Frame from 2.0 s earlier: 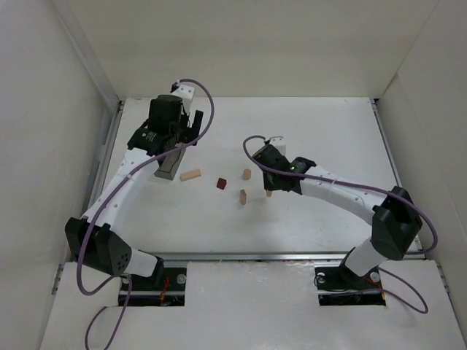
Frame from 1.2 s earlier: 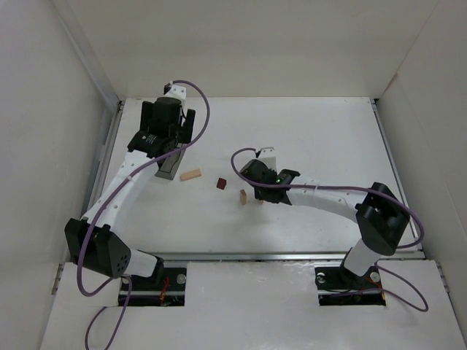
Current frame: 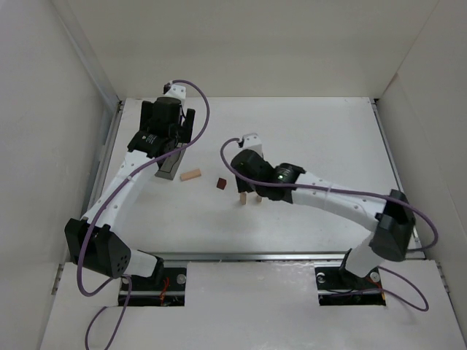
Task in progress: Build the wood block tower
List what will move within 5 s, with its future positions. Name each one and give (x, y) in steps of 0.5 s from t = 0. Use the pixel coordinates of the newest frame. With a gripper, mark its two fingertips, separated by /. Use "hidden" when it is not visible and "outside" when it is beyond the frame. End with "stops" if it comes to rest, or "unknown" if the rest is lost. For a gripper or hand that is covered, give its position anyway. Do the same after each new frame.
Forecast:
small light wood block: (243, 197) (243, 197) (243, 197) (244, 196) (244, 196) (252, 193) (250, 193) stops
robot's right gripper: (240, 180)/(252, 177) (238, 195)/(248, 190) (240, 191)/(245, 189) (240, 190)/(246, 188) (242, 189)/(244, 188) (251, 185)/(254, 185) (250, 186)/(253, 185) (249, 186)/(252, 186) (249, 187)/(252, 187) (248, 189)/(251, 189) (248, 191)/(252, 191)

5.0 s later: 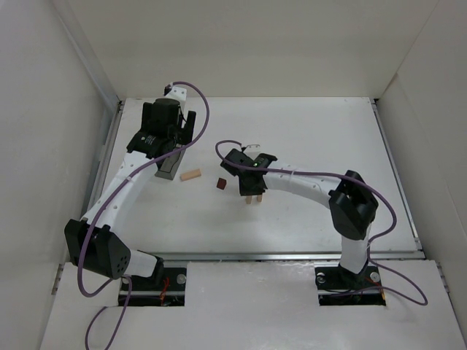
long light wood plank: (190, 175) (190, 175) (190, 175) (190, 175) (190, 175) (190, 175) (190, 175) (190, 175) hidden (193, 166) (213, 152)
robot's left gripper: (153, 127)/(183, 132) (153, 128)/(183, 133) (153, 128)/(183, 134) (153, 128)/(183, 134) (154, 128)/(183, 134) (155, 128)/(184, 134) (180, 134)/(198, 147) (200, 162)/(208, 175) (187, 171)/(194, 182) (189, 175)/(192, 179) (215, 150)/(217, 155)
robot's right gripper: (248, 192)/(253, 192) (249, 193)/(252, 193) (247, 191)/(250, 191) (247, 190)/(251, 190) (246, 192)/(250, 192) (242, 192)/(255, 191) (256, 150)/(275, 151) (290, 139)/(308, 142) (286, 141)/(304, 143) (283, 142)/(302, 142) (289, 140)/(308, 141)

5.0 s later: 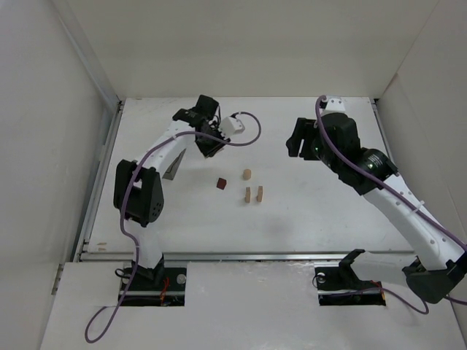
long light wood plank: (213, 152) (262, 177) (259, 182) (255, 187) stops
robot's left gripper: (211, 150)/(213, 155) (256, 168)/(258, 174) (255, 182)/(256, 188) (253, 185)/(254, 190) (252, 188)/(254, 193) (252, 187)/(253, 193) (251, 182)/(254, 197) (234, 153)/(244, 172) (184, 150)/(201, 162) (179, 154)/(197, 164) (179, 154)/(197, 164)
robot's right gripper: (288, 141)/(307, 142) (315, 141)/(337, 144) (319, 146)/(342, 148) (318, 148)/(341, 149) (318, 148)/(341, 149) (319, 149)/(343, 150) (317, 151)/(341, 152) (301, 137)/(325, 138) (250, 148)/(268, 150) (243, 171)/(257, 169) (247, 173)/(254, 172)

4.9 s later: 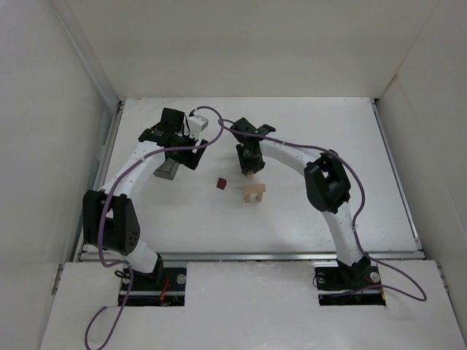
light wood cylinder: (250, 174) (256, 149) hidden hidden hidden (255, 185) stops
robot's left gripper: (179, 154)/(197, 164) (180, 154)/(198, 164) (181, 155)/(198, 165) (182, 155)/(199, 165) (182, 155)/(199, 165) (181, 155)/(199, 165) (181, 155)/(199, 165) (181, 155)/(199, 165) (181, 155)/(199, 165) (182, 155)/(199, 165) (213, 171)/(226, 185)
robot's right gripper: (247, 174)/(254, 172) (249, 144)/(257, 143) (252, 179)/(260, 177) (249, 185)/(257, 183) (251, 185)/(258, 183) (251, 187)/(259, 185) (252, 186)/(259, 184) (251, 185)/(259, 183) (251, 185)/(258, 183) (247, 187)/(264, 182) (255, 159)/(277, 156)

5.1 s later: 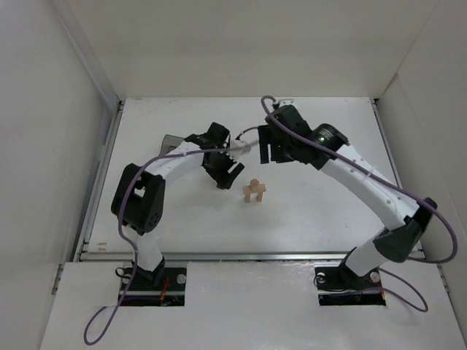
dark red wood block: (221, 183) (220, 183) (225, 170) (232, 149) (238, 135) (237, 135) hidden hidden hidden hidden hidden
robot's left gripper: (218, 175)/(229, 187) (221, 180)/(226, 184) (221, 157)/(225, 161) (212, 117)/(216, 128) (241, 128)/(243, 139) (239, 129)/(242, 139) (238, 129)/(241, 140) (234, 115)/(243, 150) (210, 126)/(228, 156) (186, 137)/(211, 157) (187, 138)/(212, 158)
robot's right gripper: (263, 155)/(286, 152) (278, 159)/(301, 157) (270, 155)/(292, 153) (256, 122)/(271, 118) (241, 129)/(248, 120) (233, 132)/(240, 126) (227, 138)/(231, 135) (228, 137)/(232, 134) (247, 139)/(258, 140) (253, 171)/(265, 169) (252, 182)/(263, 179)

